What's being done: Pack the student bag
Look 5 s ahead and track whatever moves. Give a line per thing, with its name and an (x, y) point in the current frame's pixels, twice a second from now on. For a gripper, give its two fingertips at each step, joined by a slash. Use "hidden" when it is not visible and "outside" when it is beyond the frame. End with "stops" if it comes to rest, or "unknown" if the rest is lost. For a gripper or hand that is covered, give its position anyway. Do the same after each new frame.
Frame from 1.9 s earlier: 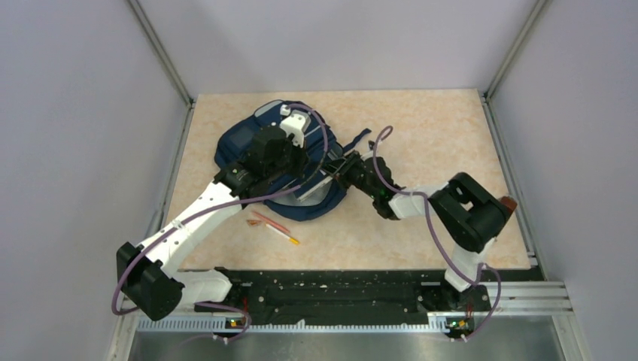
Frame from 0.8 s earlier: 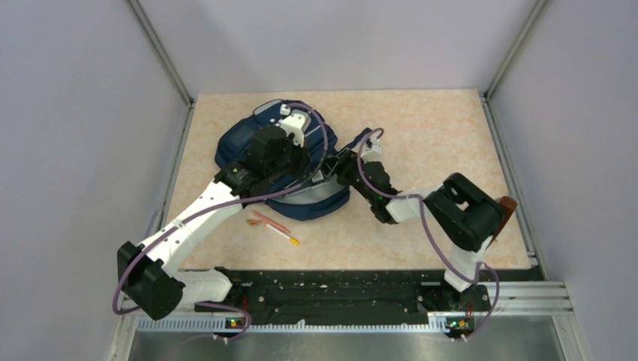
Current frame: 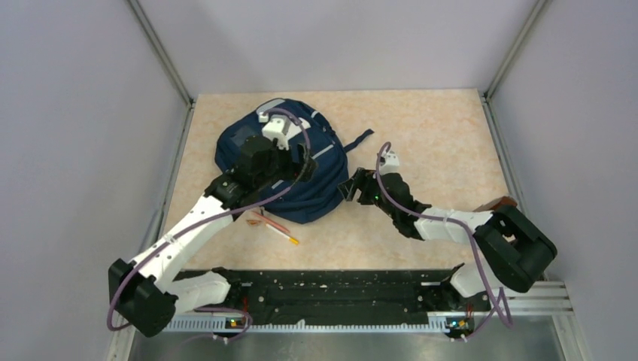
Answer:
navy blue backpack: (282, 160) (282, 160) (282, 159) (283, 152) (285, 150) (285, 150) (285, 150) (285, 150) (291, 152) (295, 156) (296, 157)
robot's left gripper: (291, 160)/(315, 163) (246, 197)/(267, 185) (250, 207)/(269, 196) (264, 201)/(283, 197) (274, 204)/(289, 203) (281, 208)/(290, 207) (288, 206)/(288, 206) (296, 208)/(296, 208) (320, 203)/(320, 203) (330, 205)/(337, 206) (303, 205)/(321, 203)
robot's right gripper: (339, 185)/(357, 186) (328, 195)/(344, 196) (323, 191)/(335, 192) (338, 171)/(338, 171) (349, 161)/(349, 161) (348, 162)/(348, 162) (348, 162)/(348, 162) (348, 162)/(348, 162) (352, 163)/(352, 163) (353, 164)/(356, 165) (359, 172)/(378, 172)

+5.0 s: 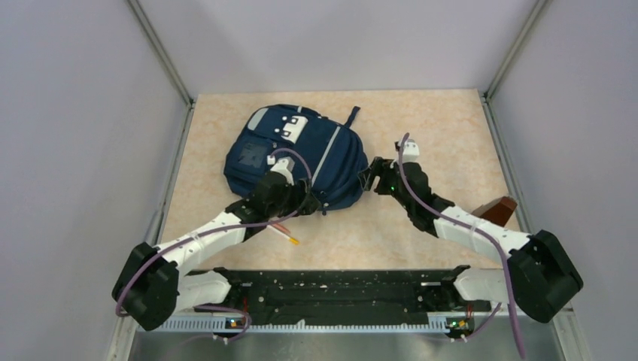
navy blue backpack: (296, 157) (296, 157) (296, 157) (296, 156) (293, 155) (294, 150) (298, 143) stops
robot's left gripper: (301, 205)/(319, 203) (276, 207)/(290, 197) (267, 207)/(280, 194) (270, 200)/(275, 195) (267, 191)/(267, 191) (260, 178)/(260, 178) (246, 157)/(265, 148) (288, 157)/(312, 167) (325, 179)/(339, 197) (333, 179)/(340, 189) (336, 185)/(336, 185)
robot's right gripper: (359, 173)/(378, 174) (325, 211)/(340, 208) (314, 208)/(325, 207) (321, 207)/(323, 206) (325, 202)/(325, 202) (347, 190)/(347, 190) (349, 185)/(349, 185) stops

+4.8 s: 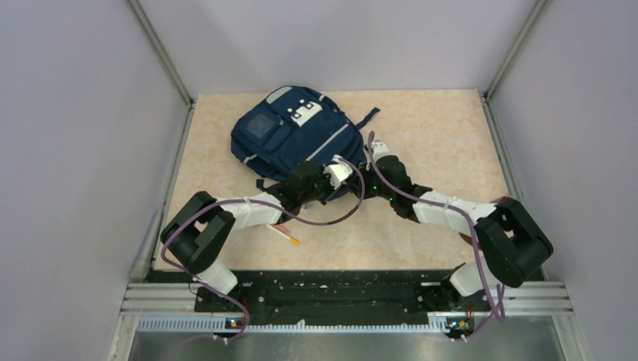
navy blue backpack: (298, 143) (295, 143) (290, 145) (283, 147) (274, 149) (268, 149) (270, 148) (274, 150) stops
robot's left gripper: (338, 184)/(338, 184) (324, 183)/(324, 183) (299, 179)/(299, 179) (267, 176)/(267, 176) (258, 180)/(258, 180) (255, 179)/(255, 179) (273, 177)/(273, 177) (293, 164)/(309, 173) (262, 169)/(285, 166) (246, 176)/(267, 165) (247, 177)/(264, 163)
robot's right gripper: (349, 185)/(349, 185) (353, 176)/(353, 176) (352, 167)/(352, 167) (347, 159)/(347, 159) (336, 150)/(336, 149) (327, 136)/(328, 136) (359, 125)/(359, 125) (372, 131)/(387, 131) (354, 132)/(369, 131) (365, 142)/(383, 143) (329, 139)/(343, 136)

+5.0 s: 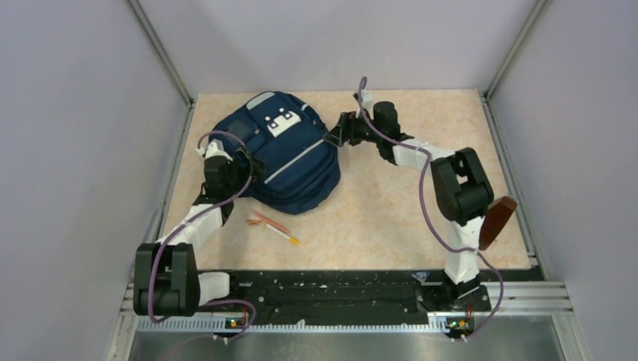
navy blue backpack: (276, 152) (277, 152) (320, 156) (330, 160) (331, 161) (331, 161) (331, 161) (331, 161) (332, 161) (333, 163) (334, 165)
robot's left gripper: (248, 177)/(264, 164) (261, 170)/(263, 168) (293, 162)/(295, 161) (291, 154)/(305, 154) (328, 164)/(340, 178) (328, 171)/(339, 188) (301, 163)/(320, 172) (276, 169)/(295, 166) (296, 169)/(296, 169) (291, 169)/(291, 169) (289, 166)/(302, 168)
robot's right gripper: (324, 138)/(337, 135) (314, 141)/(314, 140) (353, 157)/(355, 157) (347, 175)/(367, 173) (370, 168)/(388, 163) (367, 185)/(379, 173) (362, 176)/(363, 175) (364, 178)/(364, 178) (363, 183)/(363, 183) (356, 197)/(356, 197) (354, 201)/(354, 201)

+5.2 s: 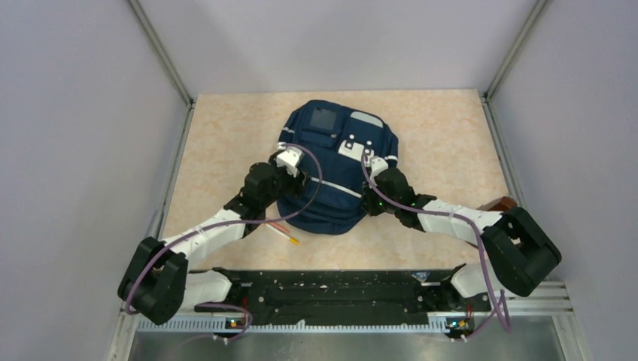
robot's left gripper: (297, 169)/(311, 178) (282, 173)/(300, 182) (301, 189)/(315, 203) (309, 196)/(320, 213) (323, 201)/(323, 201) (343, 194)/(343, 194) (364, 185)/(365, 186) (321, 174)/(338, 182) (297, 179)/(313, 178) (309, 179)/(315, 179) (317, 177)/(317, 177)
robot's right gripper: (360, 204)/(361, 204) (358, 204)/(358, 204) (356, 204)/(356, 204) (354, 204)/(354, 204) (355, 202)/(356, 202) (371, 192)/(371, 192) (368, 191)/(369, 191) (369, 193)/(369, 193) (369, 193)/(369, 193) (370, 195)/(370, 195) (362, 199)/(362, 199)

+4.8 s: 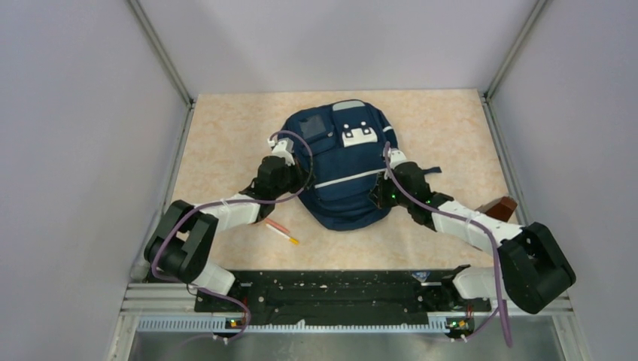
robot's left gripper: (316, 178)/(316, 178) (317, 176)/(317, 176) (306, 172)/(322, 172) (323, 178)/(341, 194) (333, 176)/(349, 195) (333, 173)/(346, 187) (341, 173)/(341, 173) (335, 143)/(335, 143) (330, 144)/(330, 144) (329, 150)/(329, 150) (324, 149)/(324, 149)
robot's right gripper: (369, 196)/(369, 196) (329, 206)/(329, 206) (313, 203)/(325, 196) (375, 175)/(394, 174) (382, 191)/(400, 191) (382, 196)/(400, 197) (379, 195)/(380, 196) (385, 184)/(385, 184) (388, 177)/(406, 176) (370, 171)/(386, 159) (360, 155)/(375, 142)

